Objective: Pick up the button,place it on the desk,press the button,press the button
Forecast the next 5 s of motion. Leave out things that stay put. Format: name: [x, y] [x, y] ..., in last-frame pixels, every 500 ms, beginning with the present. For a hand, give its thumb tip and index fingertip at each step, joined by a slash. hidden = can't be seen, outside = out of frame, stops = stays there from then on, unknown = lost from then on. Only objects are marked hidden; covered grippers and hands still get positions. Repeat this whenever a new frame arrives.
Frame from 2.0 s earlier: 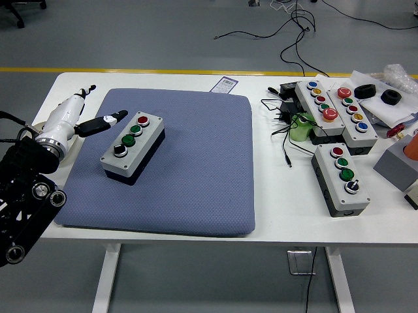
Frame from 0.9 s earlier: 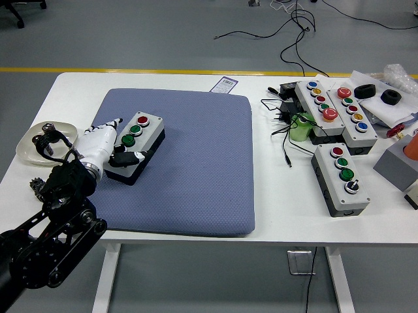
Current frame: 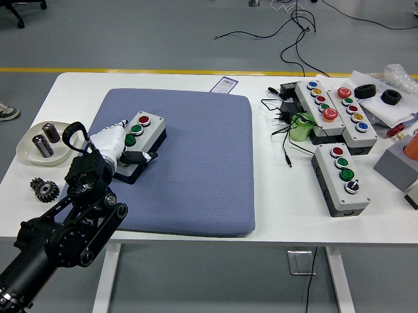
grey button box with red and green buttons and black selector: [134, 147] [135, 146] [130, 146] [124, 144] [118, 142] [129, 138] [138, 146] [151, 162] [153, 179] stops
white and black robot hand: [156, 155]/[126, 122] [154, 156]/[127, 123] [147, 155]/[121, 126] [138, 151]/[112, 124] [131, 149]/[106, 121] [140, 149]/[125, 114] [146, 160]/[139, 123] [161, 174]/[158, 136] [164, 165]/[148, 154] [164, 140]/[144, 131] [164, 135]/[150, 111]

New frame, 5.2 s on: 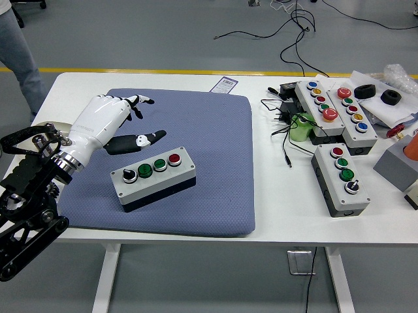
white and black robot hand: [165, 133]/[153, 102] [171, 147]/[161, 130] [173, 164]/[163, 151] [174, 170]/[163, 161] [172, 170]/[161, 162] [169, 172]/[158, 162] [174, 169]/[164, 159] [185, 164]/[175, 155] stops

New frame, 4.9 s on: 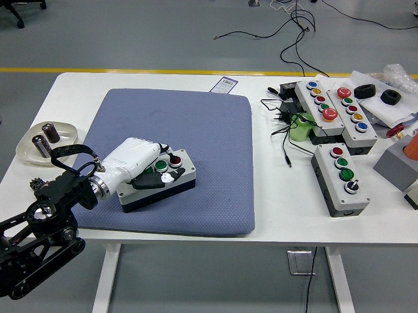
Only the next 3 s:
white and black robot hand: [184, 170]/[174, 161] [182, 146]/[173, 139] [139, 103]/[135, 103] [82, 88]/[95, 91] [48, 83]/[68, 86] [41, 80]/[62, 82] [37, 76]/[57, 78]

